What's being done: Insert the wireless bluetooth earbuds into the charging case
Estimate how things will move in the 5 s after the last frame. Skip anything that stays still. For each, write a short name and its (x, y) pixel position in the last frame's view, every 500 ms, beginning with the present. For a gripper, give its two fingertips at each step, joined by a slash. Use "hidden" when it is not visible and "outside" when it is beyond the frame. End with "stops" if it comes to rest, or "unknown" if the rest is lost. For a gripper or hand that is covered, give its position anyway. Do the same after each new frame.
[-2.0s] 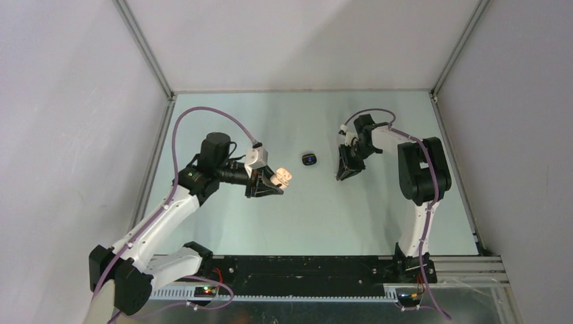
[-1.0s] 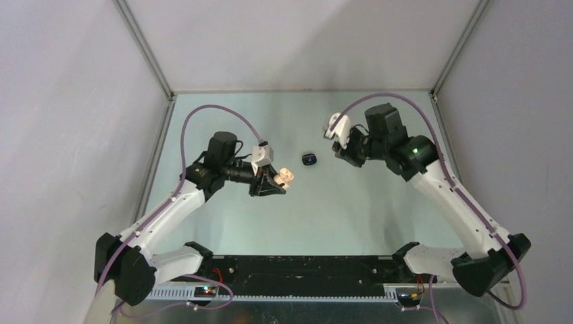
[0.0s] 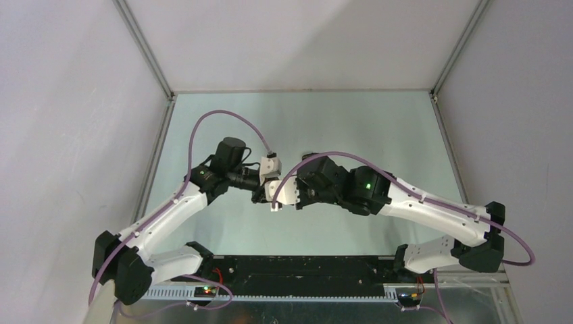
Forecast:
robot's left gripper: (287, 193)/(287, 200) (287, 194)/(287, 201) (287, 194)/(287, 201) (287, 194)/(287, 201) (287, 194)/(287, 201) (288, 195)/(287, 202) (286, 189)/(286, 195) (269, 176)/(270, 182) stops
robot's right gripper: (301, 184)/(301, 178) (296, 184)/(295, 179) (296, 187)/(295, 182) (296, 186)/(295, 182) (295, 187)/(295, 182) (295, 187)/(294, 183) (311, 183)/(311, 174) (375, 209)/(376, 192) (393, 237)/(389, 217) (390, 249)/(384, 225) (376, 220)/(375, 212)

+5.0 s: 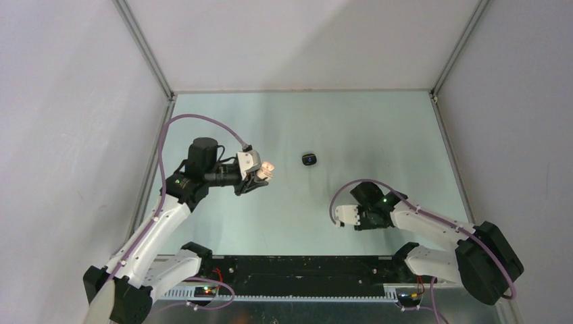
pale pink charging case: (265, 170) (266, 170) (266, 170) (266, 171) (266, 171) (267, 172) (267, 172) (267, 173) (269, 172) (273, 165) (275, 147)
robot's left gripper: (267, 176)/(268, 182) (267, 175)/(269, 182) (268, 174)/(270, 181) (268, 177)/(270, 183) (268, 177)/(270, 183) (269, 178)/(270, 184) (269, 178)/(270, 184) (269, 178)/(270, 185) (270, 178)/(272, 185) (275, 172)/(277, 178) (279, 152)/(282, 158)
robot's right gripper: (377, 222)/(375, 213) (368, 182)/(371, 173) (378, 215)/(379, 207) (380, 223)/(381, 214) (381, 224)/(381, 216) (383, 222)/(384, 214) (383, 221)/(384, 214) (381, 220)/(382, 215) (381, 212)/(381, 209) (354, 167)/(355, 163) (304, 132)/(305, 128)

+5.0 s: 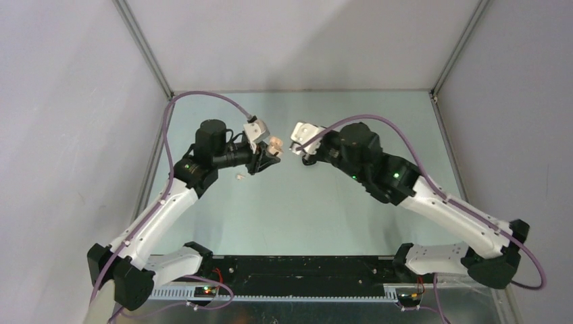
pale pink charging case: (275, 147) (278, 150) (271, 150) (263, 149) hidden hidden hidden hidden (262, 151) (262, 151) hidden
robot's left gripper: (278, 153)/(281, 159) (284, 158)/(287, 162) (279, 154)/(281, 161) (265, 140)/(269, 146) (267, 144)/(271, 151) (273, 155)/(276, 162) stops
robot's right gripper: (310, 133)/(312, 129) (293, 122)/(296, 118) (295, 135)/(297, 131) (279, 140)/(281, 136) (270, 129)/(272, 125) (263, 142)/(264, 138) (265, 148)/(267, 144) (262, 150)/(263, 146) (260, 150)/(262, 146) (260, 152)/(261, 148) (258, 164)/(263, 144)

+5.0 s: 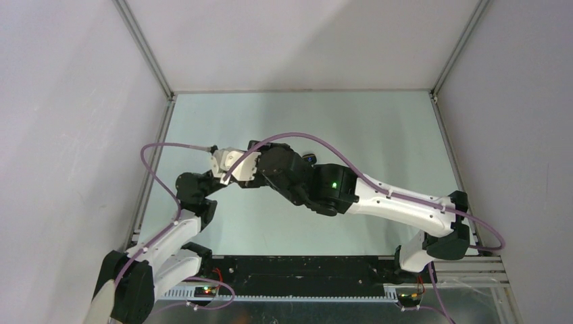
pale pink charging case: hidden (257, 150) (250, 148) (241, 145) stops
white wireless earbud: hidden (253, 155) (247, 152) (238, 149) stops
robot's left gripper: (271, 153)/(274, 160) (267, 151)/(270, 158) (261, 149)/(264, 156) (248, 145)/(252, 151) stops
robot's right gripper: (258, 162)/(263, 143) (259, 162)/(269, 129) (285, 114)/(303, 86) (257, 144)/(269, 128) (235, 164)/(246, 154) (235, 171)/(244, 166) (231, 179)/(238, 175) (240, 182)/(244, 179) (244, 182)/(252, 177) (233, 173)/(242, 170) (229, 181)/(237, 178)

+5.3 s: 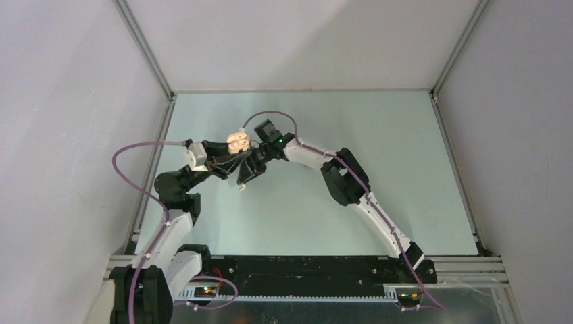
pale pink charging case: (238, 142) (238, 142) (238, 142) (238, 142) (238, 142) (238, 142) (254, 148) (274, 160) (285, 171) hidden hidden
white wireless earbud: (235, 147) (235, 147) (235, 147) (235, 147) (235, 147) (235, 147) (250, 151) (270, 161) (280, 171) hidden hidden
white wireless earbud: (242, 186) (243, 187) (243, 187) (243, 188) (244, 188) (249, 185) (300, 145) (320, 138) hidden hidden hidden
robot's left gripper: (246, 143)/(250, 149) (246, 143)/(250, 149) (246, 143)/(250, 149) (246, 143)/(250, 149) (246, 143)/(250, 149) (246, 143)/(250, 149) (259, 149)/(262, 155) (284, 167)/(285, 173) (290, 177)/(291, 183) (291, 182)/(291, 188) (291, 183)/(291, 189)
robot's right gripper: (238, 183)/(244, 182) (241, 187)/(247, 183) (241, 185)/(246, 181) (241, 186)/(246, 182) (242, 186)/(245, 184) (248, 183)/(250, 181) (300, 132)/(302, 130) (328, 131)/(330, 128) (301, 160)/(302, 156) (298, 173)/(298, 170) (296, 179)/(296, 175)

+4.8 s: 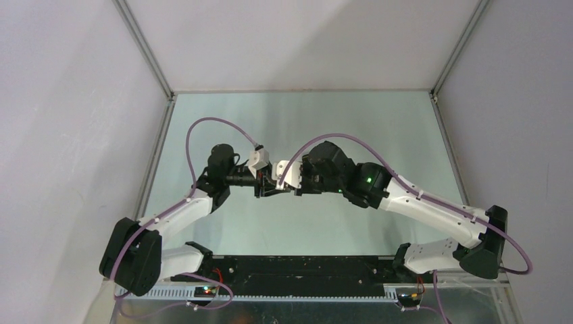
pale pink charging case: hidden hidden hidden hidden hidden hidden hidden (286, 181) (283, 189) stops
white wireless earbud: hidden hidden hidden hidden hidden hidden hidden (283, 178) (280, 186) stops
white wireless earbud: hidden hidden hidden hidden hidden hidden hidden (290, 184) (287, 193) stops
robot's left gripper: (291, 183)/(291, 189) (291, 185)/(291, 191) (291, 185)/(291, 191) (291, 186)/(291, 192) (291, 187)/(291, 193) (291, 187)/(291, 193) (291, 184)/(291, 190) (290, 187)/(289, 193) (288, 195)/(286, 202) stops
robot's right gripper: (296, 179)/(296, 176) (295, 176)/(296, 173) (294, 178)/(294, 175) (292, 178)/(293, 175) (291, 180)/(291, 177) (291, 182)/(291, 177) (292, 190)/(293, 175) (305, 164)/(313, 144) (292, 177)/(298, 155) (292, 181)/(297, 159) (292, 177)/(299, 155)

